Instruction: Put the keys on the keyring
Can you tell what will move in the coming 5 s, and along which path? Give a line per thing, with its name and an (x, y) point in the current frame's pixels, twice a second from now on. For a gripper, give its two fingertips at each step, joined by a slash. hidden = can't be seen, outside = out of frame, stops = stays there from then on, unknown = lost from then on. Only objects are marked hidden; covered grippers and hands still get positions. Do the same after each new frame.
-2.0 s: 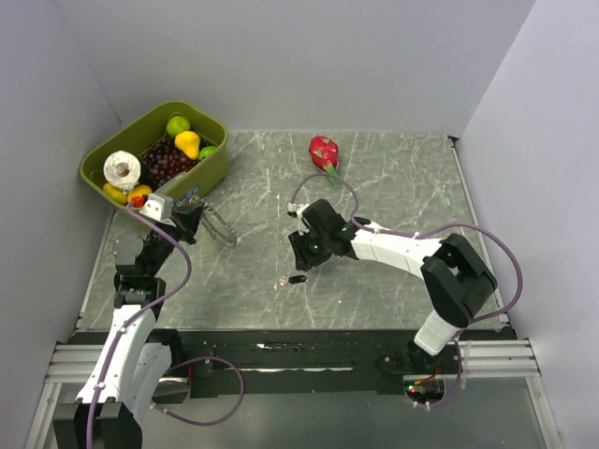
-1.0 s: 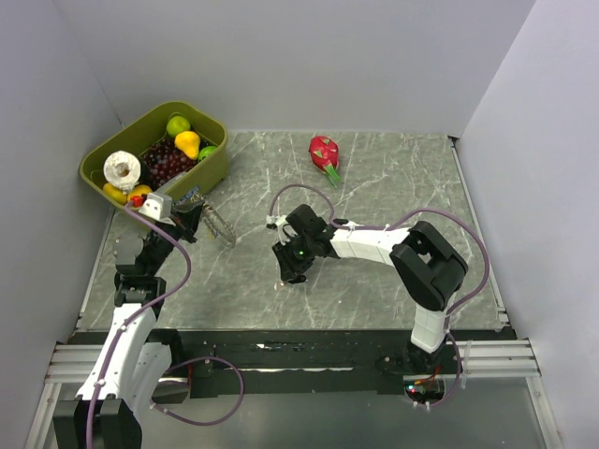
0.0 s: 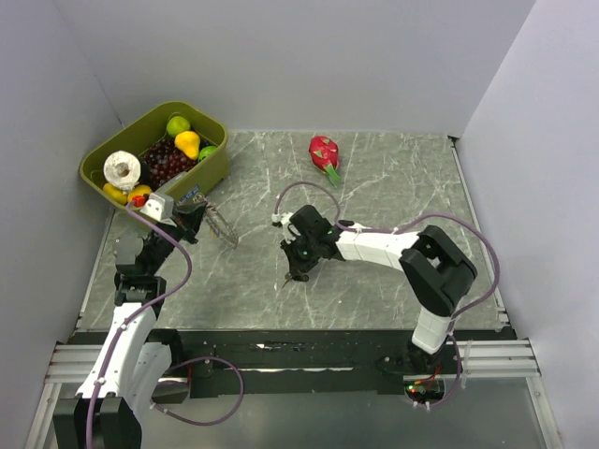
large metal keyring with tags: (220, 223) (246, 255) (270, 274) (281, 257) (289, 255) (284, 265) (282, 266) (279, 268) (260, 274) (270, 280) (280, 286)
key with black tag: (295, 280) (309, 276) (322, 271) (323, 263) (322, 255) (312, 257) (306, 256) (301, 255) (307, 257) (304, 262) (302, 268)
robot's left gripper: (206, 203)/(206, 203) (250, 230)/(250, 230) (268, 251)/(268, 251) (284, 223)/(284, 223) (284, 233)/(284, 233) (285, 240)/(285, 240) (276, 254)/(276, 254) (269, 251)/(269, 251) (257, 250)/(257, 250) (269, 262)/(269, 262) (275, 267)/(275, 267)
robot's right gripper: (292, 273)/(292, 273) (305, 258)/(305, 258) (324, 263)/(324, 263) (323, 255)/(323, 255) (323, 248)/(323, 248) (312, 248)/(312, 248) (308, 239)/(308, 239) (302, 244)/(302, 244) (307, 247)/(307, 247) (304, 252)/(304, 252) (302, 257)/(302, 257)

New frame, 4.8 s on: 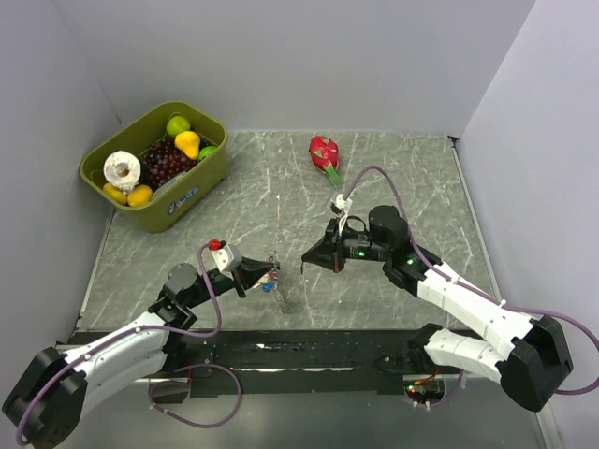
large metal keyring with tags: (278, 284) (284, 288) (288, 290) (289, 293) (289, 293) (288, 292) (285, 293) stops
key with black tag: (302, 266) (300, 273) (297, 280) (294, 281) (294, 283) (294, 283) (294, 283) (296, 285) (296, 287) (293, 288) (290, 287)
robot's left gripper: (273, 265)/(273, 265) (279, 272)/(279, 272) (283, 274)/(283, 274) (286, 277)/(286, 277) (286, 278)/(286, 278) (285, 276)/(285, 276) (282, 277)/(282, 277) (282, 281)/(282, 281) stops
robot's right gripper: (302, 256)/(302, 256) (299, 264)/(299, 264) (295, 272)/(295, 272) (290, 273)/(290, 273) (290, 274)/(290, 274) (292, 277)/(292, 277) (292, 276)/(292, 276) (294, 276)/(294, 276) (292, 280)/(292, 280) stops

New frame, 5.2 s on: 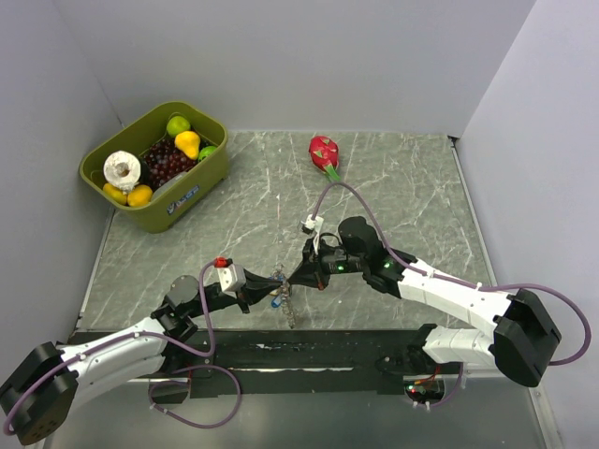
large metal keyring with tags: (285, 297) (285, 298) (287, 301) (296, 294) (299, 290) (304, 284) (306, 289) stops
key with black tag: (289, 288) (289, 292) (290, 295) (301, 284) (304, 280) (309, 275) (314, 278) (314, 280) (314, 281) (316, 280) (318, 278)
robot's left gripper: (282, 283)/(282, 283) (281, 284)/(281, 284) (284, 285)/(284, 285) (290, 276)/(290, 276) (295, 276)/(295, 276) (302, 264)/(302, 264) (303, 269)/(303, 269) stops
robot's right gripper: (288, 279)/(288, 279) (289, 283)/(289, 282) (294, 289)/(301, 260) (287, 253)/(303, 228) (301, 250)/(317, 221) (315, 248)/(330, 224) (314, 260)/(318, 242) (312, 266)/(314, 252) (311, 273)/(312, 255) (310, 267)/(310, 262) (311, 264)/(311, 264)

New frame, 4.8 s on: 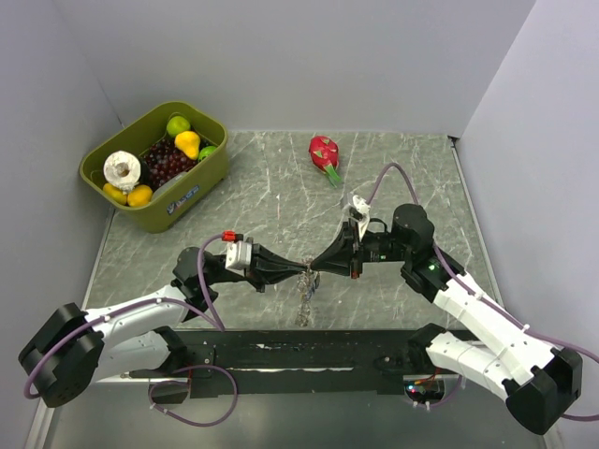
large metal keyring with tags: (306, 292) (308, 288) (312, 283) (315, 280) (316, 282) (315, 281) (313, 278) (314, 277) (315, 277) (316, 267) (316, 267)
key with black tag: (317, 279) (321, 276) (326, 273) (328, 271) (328, 271) (329, 272) (328, 271) (325, 268) (328, 268) (326, 259) (320, 252)
robot's left gripper: (306, 269)/(306, 269) (308, 255)/(308, 266) (312, 238)/(310, 254) (316, 249)/(312, 262) (322, 252)/(319, 262) (321, 257)/(320, 258) (322, 251)/(321, 258) (322, 253)/(322, 253) (322, 256)/(322, 256) (319, 244)/(319, 244) (313, 240)/(313, 240)
robot's right gripper: (311, 264)/(311, 264) (312, 261)/(312, 261) (318, 257)/(318, 257) (321, 256)/(321, 256) (321, 256)/(321, 256) (322, 256)/(322, 256) (322, 256)/(322, 256) (323, 255)/(323, 255) (322, 253)/(331, 233) (324, 247)/(333, 228) (328, 249)/(333, 231)

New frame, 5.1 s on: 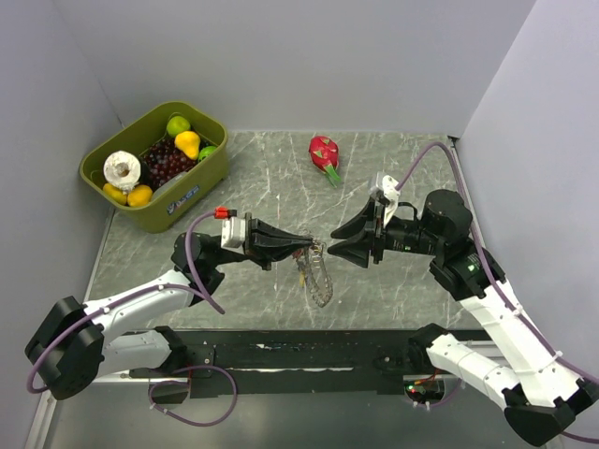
key with black tag: (317, 253) (323, 259) (322, 260) (324, 260) (326, 260) (329, 260) (327, 261) stops
robot's left gripper: (313, 241)/(313, 241) (315, 247)/(315, 247) (315, 247)/(315, 247) (315, 247)/(315, 247) (316, 246)/(316, 246) (319, 243)/(319, 246) (318, 214)/(318, 232) (312, 240)/(310, 253) (316, 243)/(314, 250) stops
robot's right gripper: (327, 248)/(331, 234) (326, 244)/(327, 238) (321, 247)/(322, 241) (319, 254)/(320, 241) (319, 247)/(319, 244) (321, 247)/(321, 247) (322, 248)/(322, 248) (316, 250)/(316, 250) (314, 248)/(314, 248) (314, 248)/(314, 248) (311, 247)/(318, 232)

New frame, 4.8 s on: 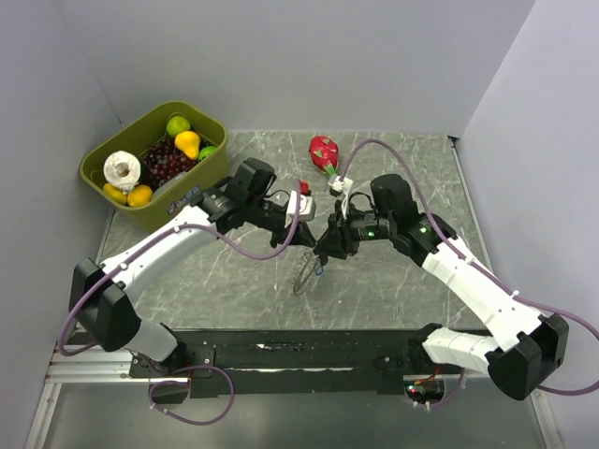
large metal keyring with tags: (306, 268) (312, 262) (315, 253) (317, 252) (316, 253) (315, 252) (315, 252) (311, 252) (310, 255) (312, 259) (313, 266)
key with black tag: (323, 259) (323, 252) (320, 241) (319, 239) (321, 238) (322, 236) (321, 237) (318, 243) (318, 245) (318, 247) (316, 253)
robot's left gripper: (315, 245)/(315, 245) (316, 240)/(316, 240) (313, 226)/(313, 226) (314, 227)/(314, 227) (314, 230)/(314, 230) (313, 230)/(313, 230) (312, 230)/(312, 230) (312, 231)/(312, 231) (313, 232)/(313, 232) (313, 237)/(313, 237) (314, 242)/(314, 242)
robot's right gripper: (313, 251)/(317, 243) (314, 239)/(323, 222) (318, 238)/(325, 227) (320, 231)/(326, 222) (322, 227)/(325, 224) (323, 226)/(323, 226) (323, 225)/(323, 225) (317, 231)/(317, 231) (321, 240)/(328, 226) (324, 243)/(328, 229) (320, 245)/(321, 234)

